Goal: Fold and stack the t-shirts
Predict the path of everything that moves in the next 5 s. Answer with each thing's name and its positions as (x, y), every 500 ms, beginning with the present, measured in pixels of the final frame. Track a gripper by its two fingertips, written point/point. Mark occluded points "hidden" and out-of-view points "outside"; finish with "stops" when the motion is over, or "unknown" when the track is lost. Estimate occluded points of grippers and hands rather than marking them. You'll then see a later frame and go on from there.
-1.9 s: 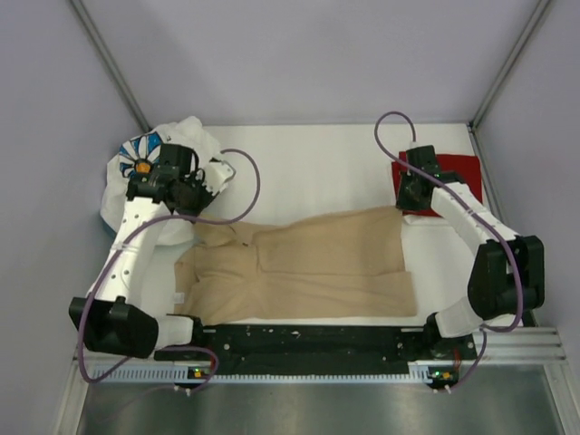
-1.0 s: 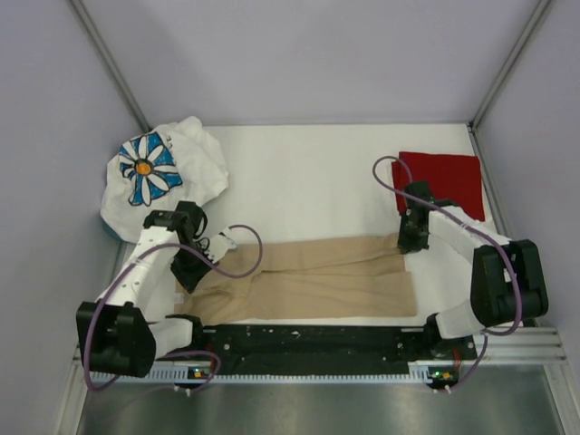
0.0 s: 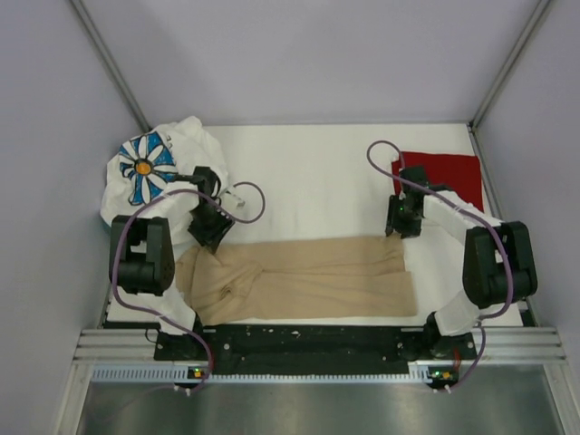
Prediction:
tan t-shirt: (296, 280) (301, 269) (308, 254) (310, 249) (310, 249) (320, 246) (323, 243) (323, 241) (324, 241) (298, 238) (296, 238)
robot's left gripper: (205, 245)/(214, 252) (203, 244)/(203, 244) (238, 197)/(238, 197) (234, 178)/(243, 187) (242, 225)/(245, 228) (251, 204)/(253, 206) (289, 174)/(291, 179) (288, 186)/(291, 197) (288, 269)/(288, 279) (254, 255)/(255, 266) (253, 287)/(249, 302)
robot's right gripper: (389, 234)/(401, 237) (404, 242)/(404, 242) (420, 248)/(420, 249) (417, 247)/(426, 251) (383, 224)/(383, 224) (381, 249)/(381, 249) (356, 280)/(356, 280) (357, 258)/(358, 259) (363, 256)/(366, 256) (337, 290)/(339, 291) (325, 283)/(332, 277)

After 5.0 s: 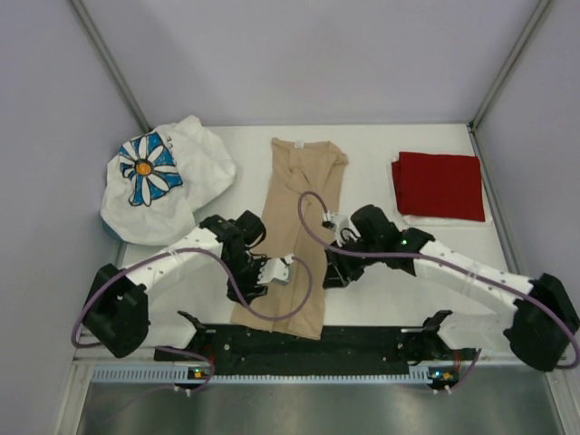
tan t-shirt: (296, 238) (296, 238) (296, 238) (298, 223) (301, 208) (301, 205) (301, 205) (301, 205) (301, 205) (299, 217) (293, 240)
robot's left gripper: (251, 290)/(248, 306) (241, 308)/(234, 327) (240, 316)/(239, 318) (255, 290)/(255, 290) (272, 204)/(272, 204) (266, 202)/(266, 202) (253, 152)/(259, 160) (261, 232)/(261, 245) (259, 247)/(258, 261) (253, 265)/(253, 265) (244, 278)/(244, 278)
robot's right gripper: (324, 284)/(331, 277) (332, 333)/(324, 314) (320, 335)/(312, 319) (311, 295)/(311, 295) (328, 223)/(328, 223) (327, 209)/(327, 209) (347, 169)/(356, 164) (320, 261)/(323, 243) (322, 264)/(322, 260) (325, 269)/(325, 269) (331, 289)/(331, 288)

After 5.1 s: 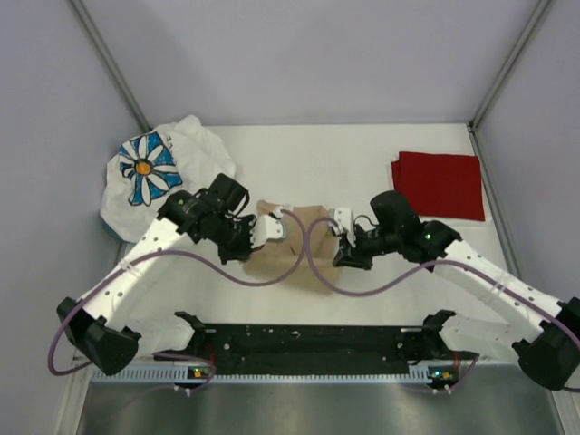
tan t-shirt: (292, 247) (293, 234) (297, 224) (297, 222) (297, 222) (293, 222) (292, 223) (339, 220) (384, 203) (412, 184) (419, 180)
robot's left gripper: (247, 259)/(247, 259) (260, 199)/(260, 199) (272, 188)/(272, 188) (255, 170)/(263, 177) (260, 203)/(270, 207) (267, 214)/(268, 214) (257, 211)/(264, 212) (244, 195)/(252, 197) (244, 198)/(252, 201) stops
robot's right gripper: (333, 262)/(334, 262) (337, 215)/(337, 215) (342, 207)/(342, 207) (345, 192)/(365, 193) (325, 208)/(341, 218) (313, 207)/(321, 216) (318, 214)/(318, 215) (353, 200)/(354, 200) (398, 186)/(399, 185) (418, 149)/(419, 148) (426, 152)/(427, 152)

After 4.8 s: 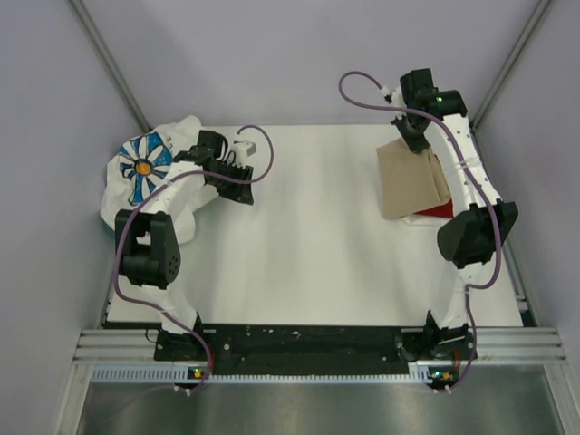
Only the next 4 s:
tan t-shirt: (414, 180) (428, 181) (437, 182) (440, 184) stops
robot's left gripper: (245, 200)/(253, 202) (246, 200)/(253, 203) (246, 203)/(253, 206) (245, 204)/(252, 207) (244, 204)/(251, 206) (241, 207)/(249, 212) (236, 220)/(247, 231) (226, 217)/(245, 236) (218, 212)/(238, 231)
robot's right gripper: (421, 150)/(422, 149) (446, 153)/(447, 152) (459, 156)/(460, 155) (459, 161)/(471, 153) (470, 141)/(491, 137) (372, 180)/(396, 169) (356, 226)/(381, 212) (377, 226)/(408, 220) (383, 223)/(415, 220)

